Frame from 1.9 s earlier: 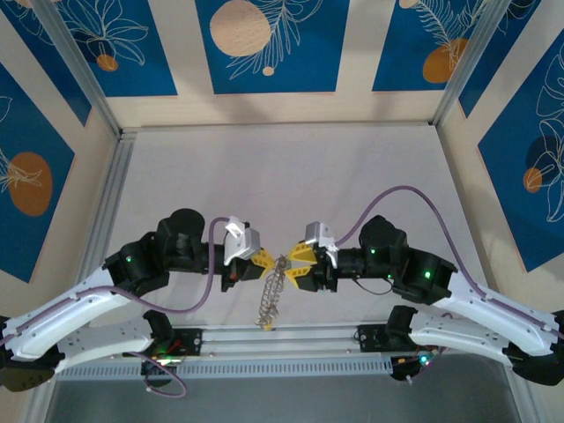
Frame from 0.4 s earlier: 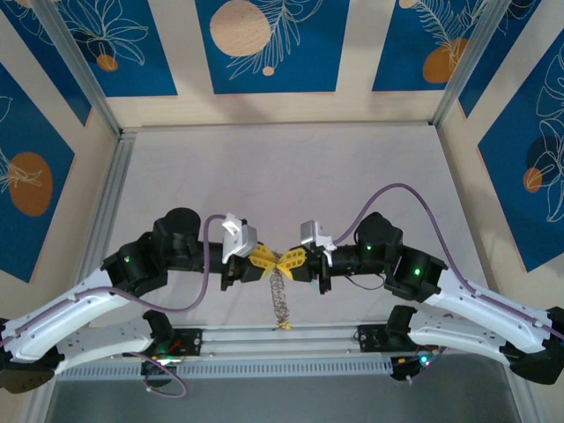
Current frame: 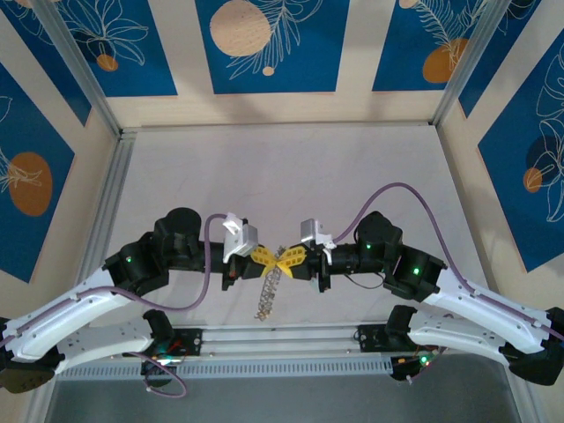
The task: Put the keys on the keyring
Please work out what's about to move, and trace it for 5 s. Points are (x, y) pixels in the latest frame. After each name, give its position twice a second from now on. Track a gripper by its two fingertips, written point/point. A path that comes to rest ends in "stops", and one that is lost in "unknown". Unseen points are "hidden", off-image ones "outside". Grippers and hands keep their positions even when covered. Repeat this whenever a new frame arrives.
large metal keyring with tagged keys: (271, 284) (273, 284) (265, 276) (260, 275) (256, 274) (256, 272) (254, 271) stops
robot's left gripper: (275, 262)/(275, 262) (270, 258)/(270, 258) (257, 250)/(257, 250) (248, 253)/(248, 253) (246, 250)/(246, 250) (246, 249)/(246, 249) stops
robot's right gripper: (278, 264)/(278, 263) (296, 272)/(305, 247) (314, 277)/(334, 269) (313, 282)/(332, 276) (311, 284)/(329, 277) (308, 280)/(323, 273) (304, 274)/(314, 269) (304, 278)/(313, 274) (304, 280)/(311, 276) (308, 279)/(310, 278) (304, 277)/(305, 277)

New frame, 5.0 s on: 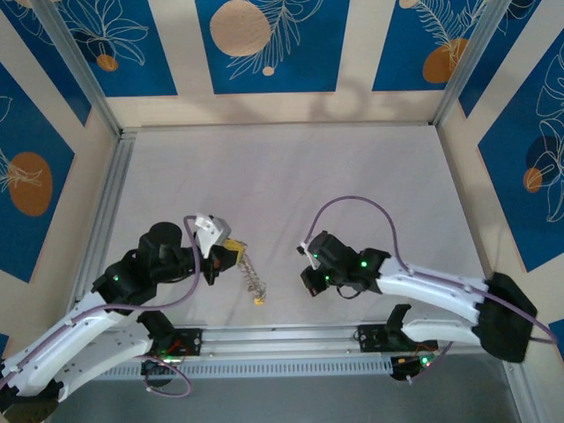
key with green tag: hidden hidden (267, 261) (262, 260) (260, 258) (261, 255) (259, 253) (259, 252) (263, 254) (265, 254) (267, 256)
robot's left gripper: (242, 247)/(242, 247) (248, 250)/(248, 250) (254, 255)/(254, 255) (254, 256)/(254, 256) (255, 257)/(255, 257) (254, 254)/(254, 254) (253, 253)/(253, 253) (252, 250)/(252, 250) (257, 251)/(257, 251) stops
robot's right gripper: (305, 277)/(305, 277) (289, 259)/(289, 259) (266, 258)/(266, 258) (262, 257)/(262, 257) (259, 254)/(259, 254) (262, 247)/(262, 247) (262, 247)/(262, 247) (261, 246)/(261, 246) (282, 258)/(284, 243) (267, 260)/(269, 247) (265, 262)/(265, 250)

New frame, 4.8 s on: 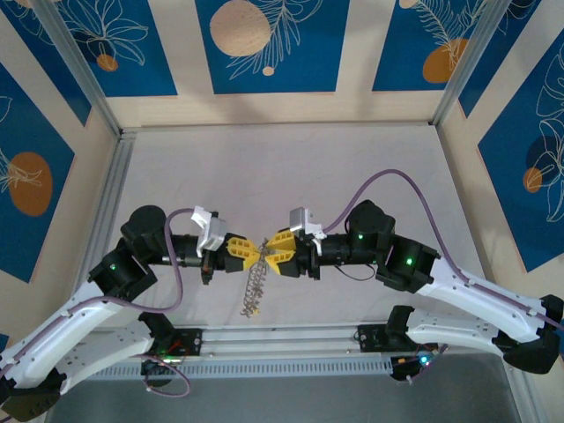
large metal keyring with tagged keys: (256, 278) (259, 280) (261, 281) (256, 281) (257, 281) (255, 282) (260, 288) (268, 284) (259, 288) (258, 289) (262, 286)
key with green tag: (267, 254) (268, 260) (269, 267) (267, 262) (268, 264) (267, 264) (266, 269) (269, 268) (267, 270) (267, 270) (266, 263)
robot's left gripper: (259, 255)/(259, 255) (261, 255)/(261, 255) (261, 254)/(261, 254) (251, 236)/(252, 250) (255, 243)/(256, 257) (259, 252)/(259, 266) (261, 258)/(261, 265) (261, 264)/(261, 264) stops
robot's right gripper: (266, 259)/(267, 247) (264, 264)/(264, 253) (265, 259)/(265, 259) (265, 256)/(265, 256) (267, 259)/(267, 259) (266, 261)/(266, 261) (264, 263)/(264, 263) (266, 263)/(266, 263) stops

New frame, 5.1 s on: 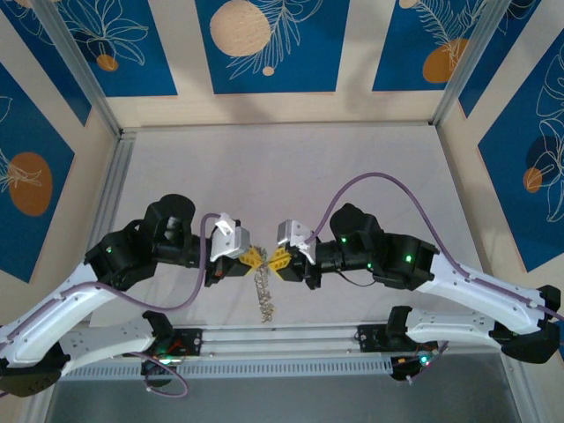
key with green tag: (266, 262) (269, 261) (270, 260) (271, 259) (272, 262) (272, 263) (274, 272) (276, 271) (277, 261) (276, 264) (275, 266)
robot's left gripper: (261, 263)/(261, 263) (261, 262)/(261, 262) (260, 262)/(260, 262) (259, 261)/(259, 261) (262, 264)/(262, 264) (268, 262)/(268, 262) (268, 260)/(268, 260) (270, 251)/(269, 260) (258, 239)/(261, 253) (262, 245)/(264, 261) (265, 248)/(266, 260)
robot's right gripper: (270, 266)/(270, 262) (270, 265)/(270, 264) (265, 260)/(265, 260) (269, 268)/(270, 259) (278, 275)/(278, 258) (266, 272)/(266, 258) (272, 265)/(272, 263) (275, 263)/(275, 262) (276, 257)/(276, 257) stops

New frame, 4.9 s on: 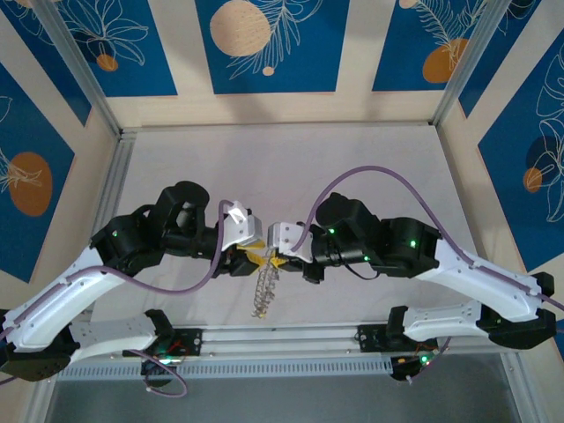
large metal keyring with tagged keys: (266, 282) (270, 281) (272, 282) (270, 286) (264, 287) (263, 287) (259, 285) (264, 285) (269, 286) (271, 283) (268, 269)
key with green tag: (275, 266) (275, 264) (275, 263) (275, 263) (272, 267) (271, 268) (268, 268) (271, 266) (275, 263) (274, 258) (269, 250)
robot's left gripper: (264, 248)/(265, 262) (267, 255)/(267, 259) (266, 259)/(266, 259) (264, 260)/(264, 260) (265, 262)/(265, 262) (263, 262)/(263, 262) (263, 261)/(263, 261) (264, 261)/(264, 261) (268, 261)/(268, 261) (269, 256)/(269, 256) (265, 242)/(265, 242)
robot's right gripper: (274, 259)/(274, 258) (272, 256)/(272, 256) (277, 254)/(277, 247) (277, 264)/(277, 255) (273, 262)/(273, 261) (269, 261)/(269, 261) (267, 263)/(267, 263) (276, 262)/(276, 261) (279, 260)/(279, 260) (276, 254)/(276, 254) (293, 241)/(303, 221)

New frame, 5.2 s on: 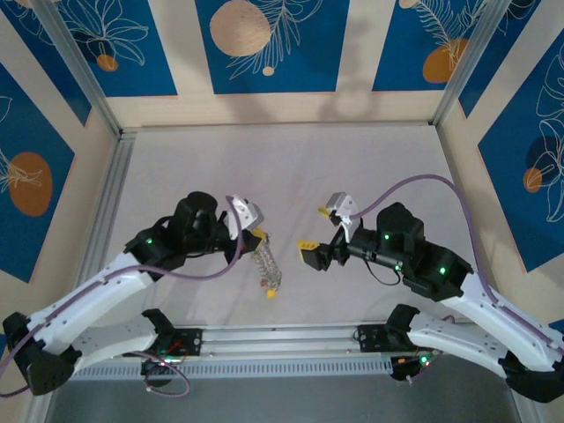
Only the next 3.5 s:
large metal keyring with tagged keys: (267, 262) (287, 251) (298, 242) stops
key with green tag: (266, 247) (269, 242) (271, 233) stops
robot's left gripper: (264, 235)/(264, 235) (289, 225)/(289, 225) (301, 211)/(305, 214) (264, 196)/(288, 212) (182, 207)/(215, 211) (155, 201)/(189, 200) (160, 208)/(191, 208) (163, 202)/(194, 202)
robot's right gripper: (298, 241)/(319, 211) (321, 232)/(348, 206) (329, 224)/(358, 205) (343, 213)/(376, 202) (357, 207)/(388, 204) (355, 204)/(383, 202) (357, 198)/(385, 198) (357, 198)/(385, 197)

